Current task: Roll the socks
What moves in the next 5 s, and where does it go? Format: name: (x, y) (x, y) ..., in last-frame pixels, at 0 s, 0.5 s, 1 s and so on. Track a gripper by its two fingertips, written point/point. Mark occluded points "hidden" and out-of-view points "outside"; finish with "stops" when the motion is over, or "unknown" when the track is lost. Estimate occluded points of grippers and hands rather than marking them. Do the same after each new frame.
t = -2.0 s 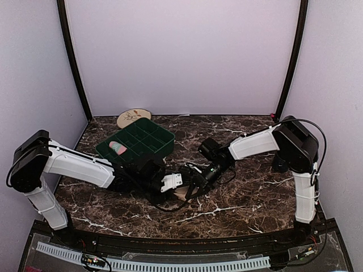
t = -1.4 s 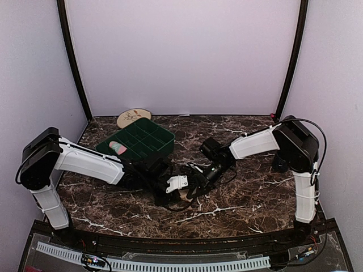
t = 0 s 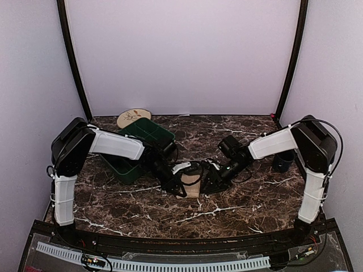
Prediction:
robot's left gripper: (185, 195)/(185, 196) (187, 197)/(187, 197) (186, 187)/(186, 187) (187, 188)/(187, 188) (187, 187)/(187, 187) (187, 186)/(187, 186) (187, 183)/(187, 183) (185, 182)/(187, 182) (182, 181)/(185, 182) (177, 180)/(181, 181) (168, 181)/(172, 183)
robot's right gripper: (201, 192)/(206, 193) (209, 187)/(214, 185) (206, 194)/(211, 188) (197, 199)/(201, 188) (193, 193)/(196, 180) (192, 189)/(194, 181) (192, 183)/(193, 181) (192, 184)/(193, 183) (193, 186)/(193, 186) (192, 189)/(192, 189) (193, 198)/(193, 198)

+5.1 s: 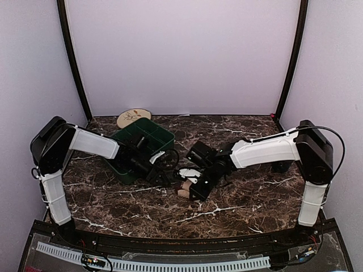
beige striped sock: (187, 190) (184, 198) (185, 199) (186, 200) (187, 200) (187, 199) (188, 199) (191, 198) stops
robot's left gripper: (165, 183)/(170, 185) (167, 186)/(171, 193) (165, 192)/(168, 204) (173, 196)/(173, 209) (179, 197)/(179, 209) (179, 200)/(179, 208) (180, 204)/(180, 206) (183, 205)/(183, 207) (187, 206)/(187, 208) stops
robot's right gripper: (191, 199)/(191, 199) (185, 208)/(185, 208) (185, 210)/(185, 210) (186, 209)/(187, 209) (187, 209)/(187, 209) (186, 210)/(186, 210) (187, 209)/(187, 208) (192, 203)/(196, 203) (202, 199)/(209, 198) (212, 191)/(220, 189) (218, 186)/(227, 181)

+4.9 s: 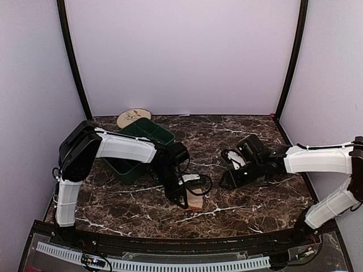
beige striped sock: (194, 199) (192, 199) (192, 199) (192, 199) (192, 199) hidden hidden hidden hidden (187, 196) (187, 195)
robot's left gripper: (185, 207)/(186, 208) (185, 207)/(186, 207) (186, 207)/(186, 208) (186, 207)/(186, 207) (186, 207)/(186, 207) (185, 207)/(186, 207) (185, 206)/(186, 206) (185, 206)/(185, 206) (182, 200)/(185, 201) (172, 191)/(176, 193) (161, 189)/(165, 192)
robot's right gripper: (219, 185)/(228, 182) (211, 197)/(219, 189) (204, 215)/(209, 202) (198, 217)/(201, 202) (195, 216)/(196, 200) (195, 211)/(197, 195) (194, 208)/(195, 201) (195, 207)/(196, 205) (196, 206)/(196, 205) (195, 204)/(196, 203) (192, 203)/(193, 202)

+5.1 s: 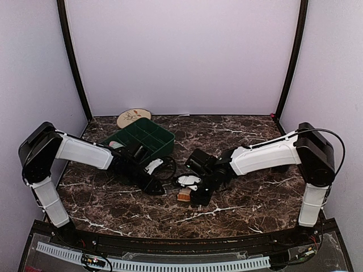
beige striped sock: (187, 194) (187, 192) (189, 194) (190, 196) (191, 196) (191, 197) (193, 197) (195, 198) (195, 198) (192, 196) (189, 194)
robot's left gripper: (159, 189)/(164, 192) (160, 187)/(164, 193) (171, 189)/(174, 200) (183, 193)/(183, 205) (184, 197)/(183, 208) (186, 200)/(185, 206) (187, 202)/(186, 207) (187, 202)/(186, 206) (186, 200)/(186, 203) (184, 199)/(185, 201) (180, 197)/(181, 197)
robot's right gripper: (192, 203)/(193, 202) (191, 201)/(191, 201) (192, 204)/(193, 204) (193, 206)/(193, 206) (193, 207)/(193, 207) (193, 207)/(193, 207) (192, 206)/(195, 206) (200, 199)/(204, 198) (209, 189)/(214, 187) (209, 190)/(215, 183) (202, 204)/(207, 194)

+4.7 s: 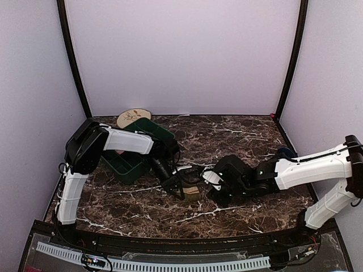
beige striped sock: (191, 194) (188, 193) hidden hidden hidden hidden hidden hidden (179, 190) (180, 192) (182, 195)
robot's left gripper: (182, 198)/(182, 199) (180, 196)/(181, 197) (180, 196)/(181, 197) (179, 195)/(180, 196) (179, 195)/(180, 195) (178, 195)/(179, 195) (177, 190)/(180, 191) (167, 184)/(172, 187) (156, 182)/(161, 186) (163, 190)/(168, 197) (165, 186)/(170, 197)
robot's right gripper: (207, 196)/(212, 188) (198, 206)/(202, 194) (189, 204)/(192, 190) (191, 197)/(194, 185) (189, 197)/(192, 185) (188, 195)/(188, 193) (188, 195)/(188, 193) (188, 196)/(188, 195) (188, 196)/(189, 195) (185, 201)/(185, 200) (184, 202)/(185, 201)

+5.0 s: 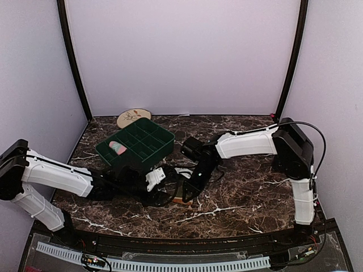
beige striped sock: (182, 196) (183, 199) (184, 199) (184, 200) (187, 200) (190, 201) (193, 201) (193, 205) (190, 208) (181, 203) (178, 177)
robot's left gripper: (165, 186)/(170, 197) (171, 197)/(172, 209) (174, 190)/(174, 203) (176, 195)/(174, 208) (180, 196)/(179, 207) (183, 200)/(182, 205) (188, 202)/(187, 206) (187, 207)/(187, 211) (184, 208)/(184, 211) (179, 202)/(179, 205) (175, 173)/(176, 175)
robot's right gripper: (184, 202)/(185, 201) (184, 204)/(185, 203) (184, 205)/(185, 205) (184, 205)/(185, 205) (184, 205)/(185, 205) (187, 204)/(189, 204) (194, 201)/(197, 201) (202, 195)/(206, 195) (205, 190)/(210, 189) (206, 185)/(211, 184) (205, 184)/(211, 183)

